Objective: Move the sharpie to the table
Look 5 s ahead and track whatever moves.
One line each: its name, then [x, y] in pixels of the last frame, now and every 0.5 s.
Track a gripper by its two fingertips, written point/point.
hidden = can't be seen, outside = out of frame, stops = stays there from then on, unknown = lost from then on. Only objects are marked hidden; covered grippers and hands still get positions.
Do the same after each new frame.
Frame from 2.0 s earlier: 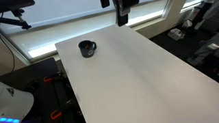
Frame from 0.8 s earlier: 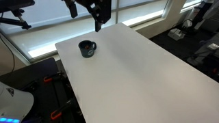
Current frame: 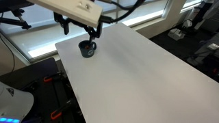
gripper: [90, 42]/[68, 35] [83, 56]/[61, 52] [86, 52]/[67, 50] [85, 48]/[69, 48] [87, 47]/[73, 48] [89, 47]/[75, 49] [90, 47]/[77, 48] [89, 48]/[76, 50] [90, 47]/[77, 48] [93, 43]/[80, 45] [91, 45]/[81, 46]

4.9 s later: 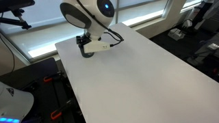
red sharpie marker: hidden hidden hidden hidden hidden hidden [91, 39] [98, 35] [105, 36] [110, 45] [110, 54]
gripper: [92, 44]/[81, 45] [90, 46]/[82, 47] [88, 46]/[85, 47] [88, 46]/[86, 46] [88, 46]/[86, 46] [88, 44]/[86, 44] [91, 37]/[88, 37] [103, 27]/[100, 27] [109, 28]/[107, 28] [115, 41]/[113, 40] [117, 48]/[115, 48]

